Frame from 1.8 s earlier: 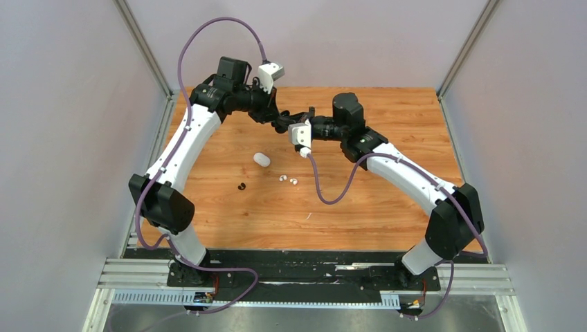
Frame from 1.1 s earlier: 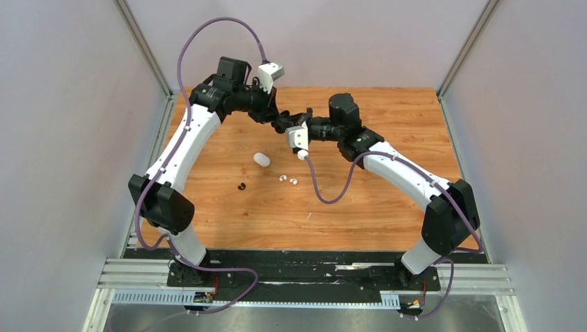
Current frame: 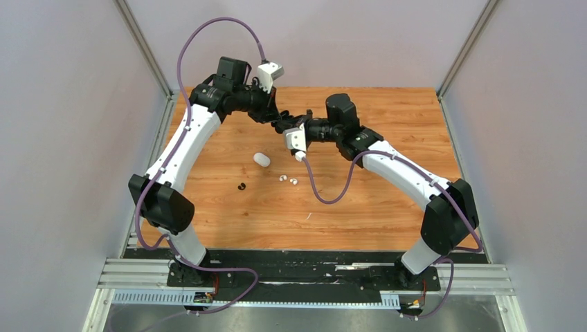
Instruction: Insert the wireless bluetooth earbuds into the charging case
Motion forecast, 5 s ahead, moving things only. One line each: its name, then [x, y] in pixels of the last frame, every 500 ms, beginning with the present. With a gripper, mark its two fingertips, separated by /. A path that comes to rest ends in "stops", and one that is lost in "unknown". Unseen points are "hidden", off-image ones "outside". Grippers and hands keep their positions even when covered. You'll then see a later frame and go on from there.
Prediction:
black charging case: [282, 122] [280, 121] [278, 120] [277, 119] [274, 118] [255, 109] [237, 99] [232, 100] [231, 101] stops
robot's left gripper: [280, 118]/[280, 118] [279, 116]/[279, 116] [278, 116]/[278, 116] [277, 116]/[277, 116] [273, 114]/[273, 114] [251, 106]/[251, 106] [231, 94]/[231, 94] [225, 96]/[225, 96] [226, 99]/[226, 99] stops
robot's right gripper: [278, 125]/[278, 125] [277, 120]/[277, 118] [277, 122]/[277, 119] [276, 126]/[275, 121] [280, 129]/[280, 122] [282, 148]/[285, 138] [265, 186]/[262, 175] [254, 202]/[248, 192] [249, 195]/[243, 183] [248, 192]/[243, 183] [244, 188]/[241, 183]

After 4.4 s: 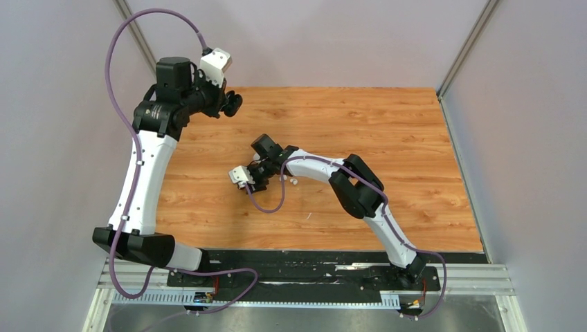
robot's right gripper: [248, 193]/[243, 183] [244, 188]/[241, 182] [245, 190]/[241, 181] [246, 190]/[242, 183] [244, 195]/[240, 187] [243, 189]/[240, 182] [244, 189]/[242, 186] [245, 191]/[242, 184] [242, 187]/[240, 180] [238, 184]/[236, 178] [236, 181]/[234, 175]

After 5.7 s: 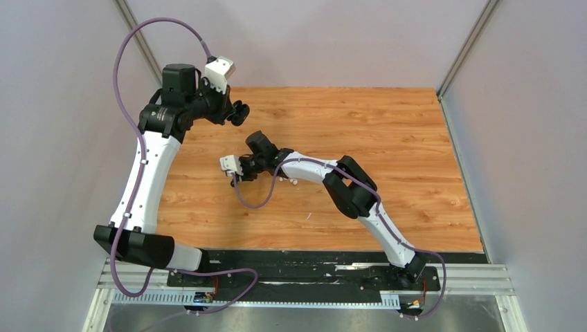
black charging case: [239, 113] [239, 113] [240, 113] [240, 113] [241, 113] [241, 114] [241, 114] [243, 113] [244, 111] [259, 117] [277, 126]
black earbud: [233, 183] [233, 183] [234, 184] [236, 186] [236, 186] [236, 186] [236, 186] [237, 175] [238, 161] hidden hidden
robot's left gripper: [233, 109]/[233, 109] [233, 109]/[233, 109] [234, 108]/[234, 108] [234, 108]/[234, 108] [235, 110]/[235, 110] [235, 110]/[235, 110] [235, 110]/[235, 110] [235, 110]/[235, 110] [238, 110]/[238, 110] [252, 102]/[252, 102] [281, 124]/[281, 124]
robot's right gripper: [234, 180]/[232, 174] [234, 180]/[232, 174] [237, 183]/[234, 177] [240, 187]/[238, 182] [239, 188]/[238, 183] [239, 190]/[236, 184] [237, 189]/[236, 185] [236, 188]/[236, 186] [237, 171]/[236, 170] [284, 109]/[284, 108] [284, 117]/[284, 116]

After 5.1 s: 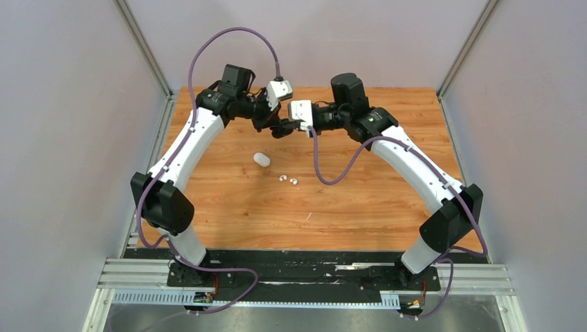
black charging case: [283, 128] [283, 129] [283, 129] [283, 128] [281, 126] [279, 124] [277, 122] [275, 119] [276, 118] [277, 115] [276, 113]
black earbud: hidden hidden hidden hidden hidden hidden [302, 133] [346, 153] [373, 172] [372, 179] [372, 179]
robot's left gripper: [281, 123]/[281, 123] [286, 126]/[286, 126] [284, 124]/[284, 124] [284, 124]/[284, 124] [283, 123]/[283, 123] [280, 119]/[280, 119] [276, 117]/[276, 117] [274, 114]/[274, 114] [276, 112]/[276, 112] [275, 112]/[275, 112] [274, 107]/[274, 107]
robot's right gripper: [284, 126]/[284, 125] [284, 130]/[284, 129] [286, 131]/[286, 130] [286, 128]/[286, 128] [286, 128]/[286, 127] [289, 129]/[289, 128] [302, 129]/[303, 128] [353, 142]/[353, 142] [379, 174]/[379, 174] [368, 169]/[373, 171] [367, 149]/[379, 152]

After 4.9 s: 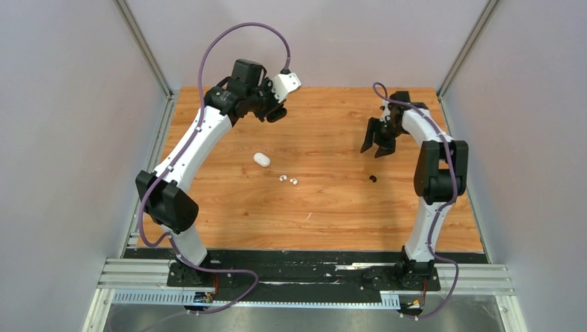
robot's right gripper: [362, 151]/[374, 156] [364, 159]/[375, 157] [369, 171]/[374, 171] [373, 174]/[377, 174] [373, 177]/[378, 176] [369, 179]/[371, 178] stops

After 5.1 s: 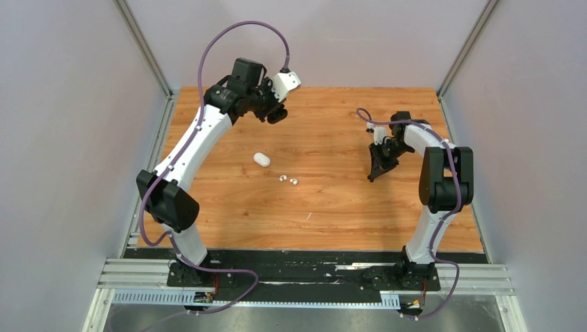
black charging case: [277, 114] [281, 115] [286, 116] [293, 120] [301, 125] [304, 126] stops
black earbud: [371, 179] [362, 153] [347, 127] hidden hidden hidden hidden hidden hidden hidden hidden
robot's left gripper: [275, 109]/[275, 109] [275, 109]/[275, 109] [285, 112]/[285, 112] [304, 118]/[304, 118] [303, 120]/[303, 120] [302, 123]/[302, 123] [308, 122]/[308, 122] stops
robot's right gripper: [371, 177]/[372, 176] [371, 173]/[372, 173] [353, 128]/[354, 127] [319, 128]/[319, 127] [312, 127]/[312, 126] [313, 125]/[312, 124] [319, 129]/[319, 129] stops

